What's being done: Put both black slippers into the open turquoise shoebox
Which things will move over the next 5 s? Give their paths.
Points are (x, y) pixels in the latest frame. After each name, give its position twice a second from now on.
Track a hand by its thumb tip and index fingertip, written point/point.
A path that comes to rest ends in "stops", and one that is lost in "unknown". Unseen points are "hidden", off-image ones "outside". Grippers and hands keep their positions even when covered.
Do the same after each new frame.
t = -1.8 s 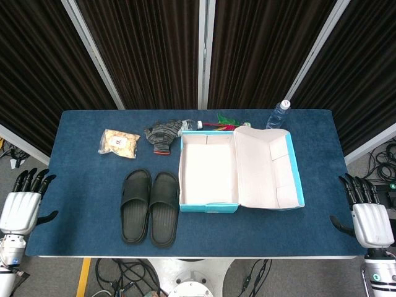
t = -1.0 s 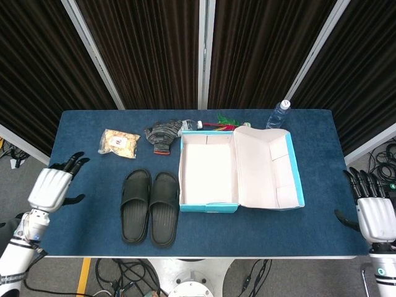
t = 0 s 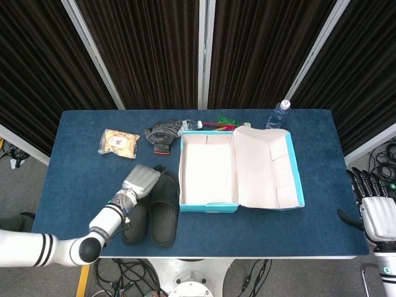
black slipper: (165, 209) (165, 209) (165, 209) (165, 209) (159, 203) (167, 182) (202, 162) (223, 156) (228, 161) (228, 167) (224, 172)
left robot hand: (151, 196)/(167, 170) (158, 201)/(173, 175) (160, 201)/(171, 180) (160, 201)/(170, 183) (154, 195)/(163, 175) (156, 178)/(166, 151) (186, 159)/(194, 129) (209, 153)/(215, 125) (215, 158)/(220, 131) (216, 165)/(219, 140) (213, 170)/(217, 146)
right robot hand: (338, 210)/(346, 170) (340, 211)/(350, 172) (342, 213)/(352, 173) (344, 213)/(354, 174) (345, 212)/(357, 173) (345, 212)/(355, 172) (343, 209)/(351, 169) (342, 206)/(349, 166) (344, 206)/(351, 165) (345, 207)/(353, 166) (346, 207)/(354, 166)

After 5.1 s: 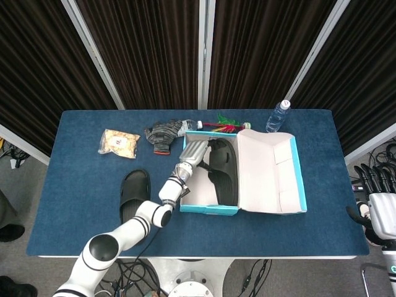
black slipper: (135, 207) (135, 207) (135, 207) (135, 207) (135, 207) (135, 207) (135, 206) (133, 196) (155, 167) (201, 164) (213, 162)
left robot hand: (212, 171)/(217, 147) (214, 173)/(218, 148) (211, 171)/(223, 131) (176, 174)/(189, 132) (124, 193)/(136, 156) (128, 200)/(142, 175) (128, 199)/(140, 179) (126, 189)/(135, 169) (144, 161)/(149, 138) (191, 155)/(199, 135) (203, 153)/(211, 134)
right robot hand: (346, 207)/(354, 166) (346, 207)/(354, 166) (345, 207)/(353, 167) (342, 206)/(349, 166) (338, 204)/(344, 164) (337, 204)/(343, 164) (337, 204)/(343, 165) (339, 205)/(345, 165) stops

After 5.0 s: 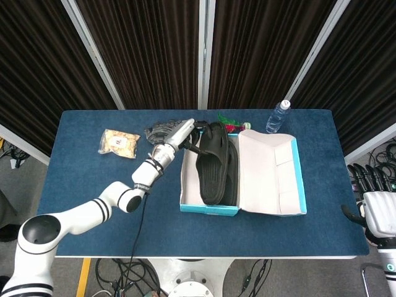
black slipper: (213, 162) (210, 160) (206, 165) (205, 169) (202, 170) (198, 169) stops
open turquoise shoebox: (242, 173) (242, 173) (241, 173) (239, 173) (238, 172) (233, 173) stops
left robot hand: (204, 153)/(211, 134) (200, 152)/(207, 134) (196, 160)/(202, 140) (193, 166)/(198, 149) (192, 169)/(196, 149) (187, 169)/(193, 148) (186, 169)/(195, 139) (187, 169)/(199, 135) (189, 167)/(203, 141) (190, 168)/(202, 142) (186, 157)/(193, 136)

